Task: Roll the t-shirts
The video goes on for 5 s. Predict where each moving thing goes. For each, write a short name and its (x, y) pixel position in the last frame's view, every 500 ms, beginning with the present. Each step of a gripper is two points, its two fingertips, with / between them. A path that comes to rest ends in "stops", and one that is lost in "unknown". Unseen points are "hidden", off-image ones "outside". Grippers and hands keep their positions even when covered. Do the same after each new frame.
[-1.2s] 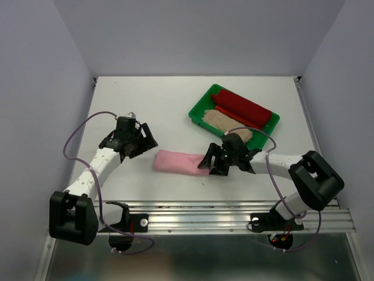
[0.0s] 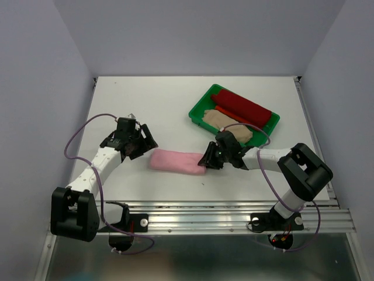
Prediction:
rolled pink t-shirt: (178, 162) (179, 162) (181, 161) (182, 161) (184, 161) (184, 161) (184, 161) (185, 158) (188, 146) (198, 129) (221, 115)
robot's left gripper: (143, 153)/(157, 145) (144, 155)/(157, 148) (150, 160)/(164, 153) (157, 160)/(167, 153) (164, 158)/(164, 158) (164, 158)/(164, 158) (164, 158)/(164, 158) (165, 156)/(165, 156) (168, 141)/(168, 141) (181, 111)/(181, 111) (208, 100)/(208, 100)
robot's right gripper: (199, 164)/(203, 165) (202, 164)/(202, 164) (205, 164)/(205, 164) (205, 164)/(205, 164) (203, 163)/(212, 166) (205, 164)/(217, 169) (200, 164)/(207, 167) (205, 164)/(205, 164) (209, 156)/(209, 156) (219, 137)/(219, 137) (243, 127)/(244, 127)

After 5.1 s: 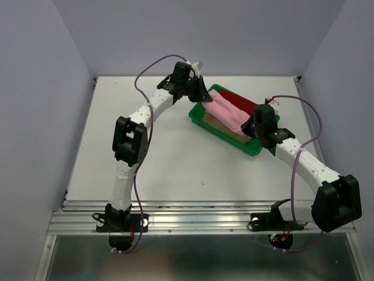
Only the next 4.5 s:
rolled pink t-shirt: (226, 112) (230, 117) (230, 120) stops
robot's left gripper: (211, 99)/(211, 99) (215, 106)/(215, 106) (214, 110)/(215, 110) (214, 112)/(214, 112) (209, 112)/(216, 111) (202, 109)/(213, 107) (208, 90)/(208, 90) (214, 114)/(214, 114) (212, 103)/(215, 103) (180, 73)/(189, 74)
robot's right gripper: (245, 126)/(246, 127) (251, 128)/(252, 128) (250, 133)/(251, 133) (250, 134)/(251, 134) (249, 134)/(257, 137) (252, 131)/(267, 137) (258, 126)/(258, 126) (252, 130)/(252, 130) (255, 104)/(273, 112) (282, 116)/(302, 128)

